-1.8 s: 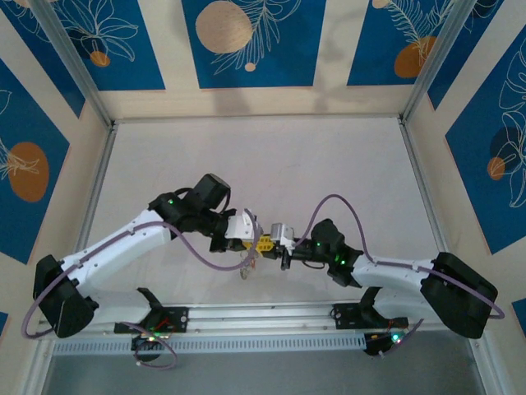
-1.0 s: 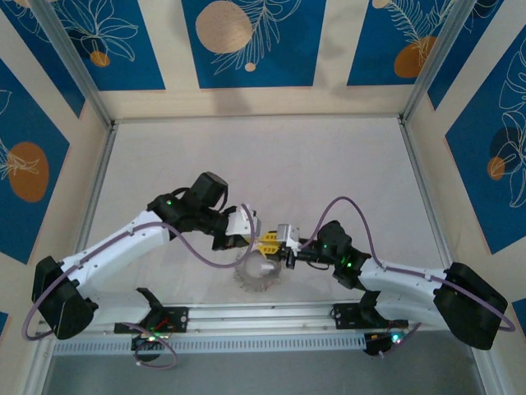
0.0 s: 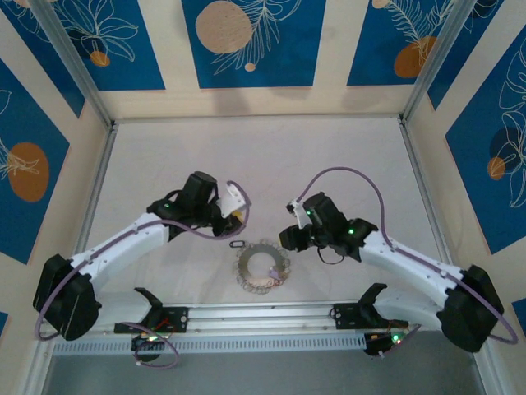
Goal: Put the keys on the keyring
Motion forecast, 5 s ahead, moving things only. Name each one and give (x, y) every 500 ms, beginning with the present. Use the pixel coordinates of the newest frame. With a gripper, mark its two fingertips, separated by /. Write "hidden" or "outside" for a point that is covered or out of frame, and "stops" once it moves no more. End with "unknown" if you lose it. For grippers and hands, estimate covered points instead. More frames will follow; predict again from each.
large metal keyring disc: (261, 266) (260, 265) (250, 266) (242, 264) (241, 264) (241, 264) (243, 263) (245, 262) stops
key with purple tag: (275, 274) (274, 273) (268, 267) (261, 263) hidden hidden hidden hidden hidden hidden hidden
robot's left gripper: (240, 215)/(245, 224) (215, 205)/(224, 213) (213, 202)/(223, 210) (209, 201)/(220, 208) (195, 211)/(216, 213) (198, 229)/(217, 225) (192, 230)/(212, 226) stops
robot's right gripper: (281, 238)/(287, 235) (280, 271)/(289, 268) (267, 265)/(275, 263) (257, 242)/(265, 240) (260, 268)/(262, 255) (251, 266)/(251, 254) (257, 261)/(257, 250) (266, 254)/(266, 246) (276, 252)/(277, 246) stops

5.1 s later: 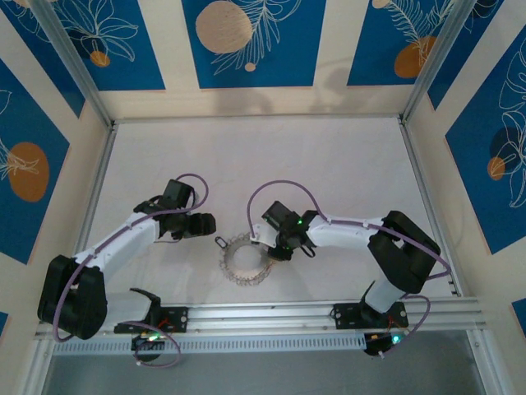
large metal keyring disc: (247, 258) (245, 260) (245, 259) (258, 245) (270, 231) (270, 213) (256, 193) (252, 185) (265, 185) (280, 185) (292, 185)
key with purple tag: hidden hidden hidden hidden (270, 200) (264, 187) (253, 167) (256, 157) (277, 155) (303, 161) (320, 181)
robot's left gripper: (191, 231)/(211, 228) (191, 231)/(211, 228) (191, 231)/(211, 228) (195, 228)/(214, 224) (195, 220)/(214, 217) (192, 216)/(211, 212) (177, 214)/(196, 208) (177, 214)/(196, 208) (179, 216)/(199, 210) (181, 217)/(200, 210) (172, 216)/(198, 206)
robot's right gripper: (273, 253)/(274, 246) (274, 250)/(274, 248) (273, 247)/(273, 246) (272, 237)/(272, 236) (270, 214)/(270, 213) (270, 189)/(271, 189) (251, 169)/(251, 168) (253, 165)/(254, 164) (277, 160)/(278, 159) (302, 161)/(303, 161) (320, 174)/(323, 176)

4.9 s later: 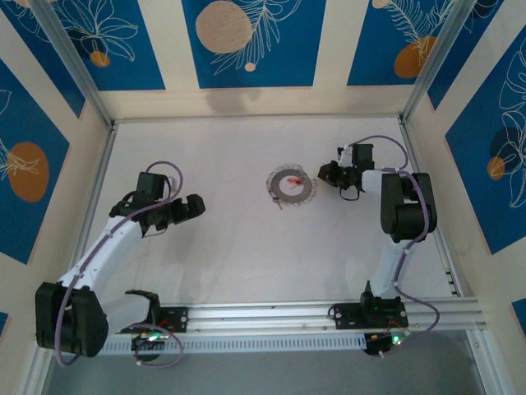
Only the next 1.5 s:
robot's left gripper: (175, 218)/(200, 207) (163, 209)/(191, 201) (165, 197)/(193, 203) (170, 191)/(197, 199)
robot's right gripper: (318, 173)/(319, 174) (333, 170)/(339, 174) (325, 185)/(352, 180) (333, 194)/(360, 191)

